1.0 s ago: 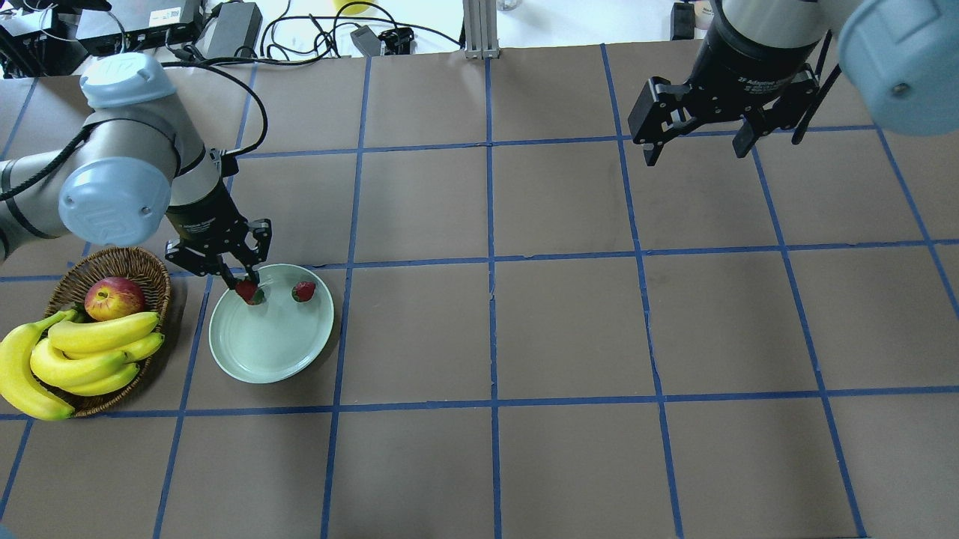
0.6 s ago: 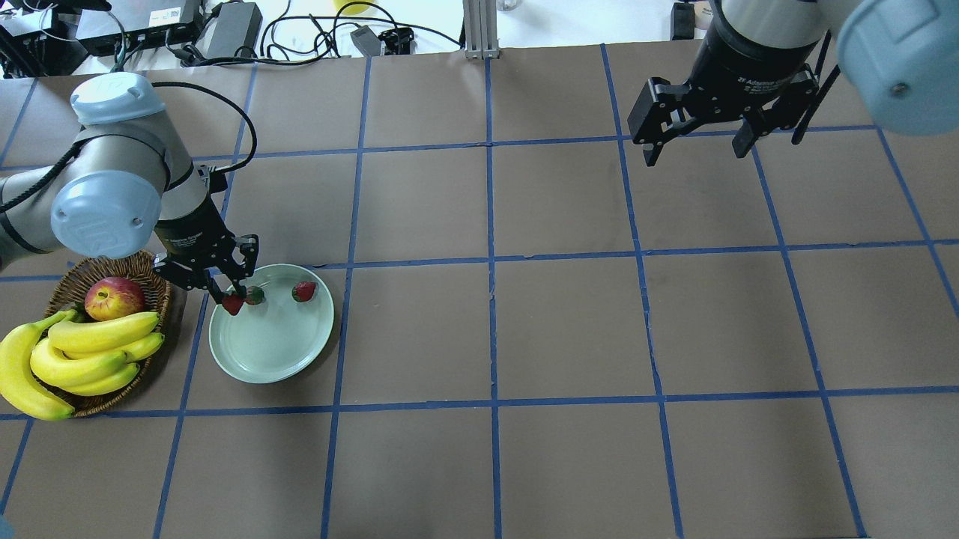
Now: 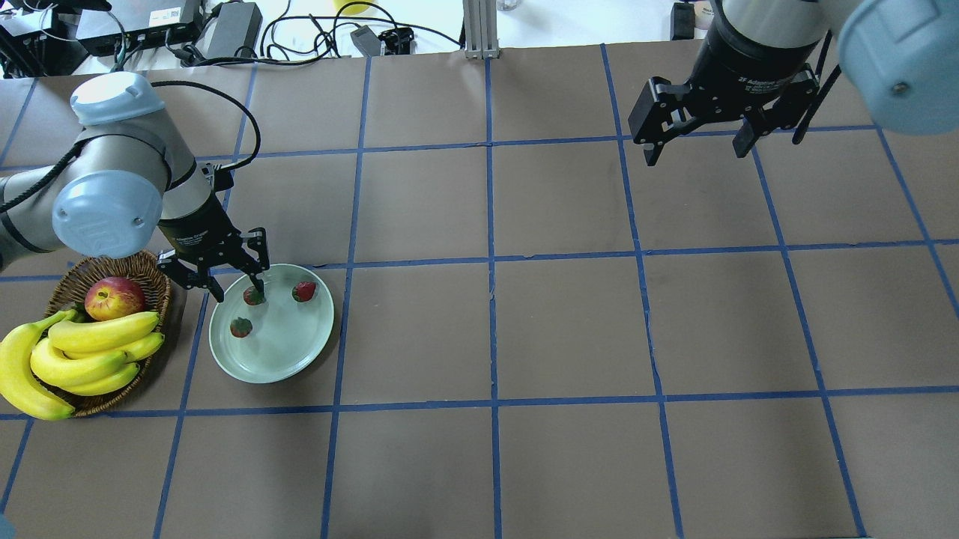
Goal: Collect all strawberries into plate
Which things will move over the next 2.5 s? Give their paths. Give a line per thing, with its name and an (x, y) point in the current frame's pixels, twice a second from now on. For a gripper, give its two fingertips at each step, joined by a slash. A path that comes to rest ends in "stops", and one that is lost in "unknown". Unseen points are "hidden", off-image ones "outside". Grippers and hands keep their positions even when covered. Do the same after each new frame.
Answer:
robot's left gripper: (226, 298)/(258, 290) (197, 275)/(258, 259) (174, 231)/(240, 214) (157, 192)/(230, 177) (162, 183)/(239, 172) (171, 193)/(247, 180)

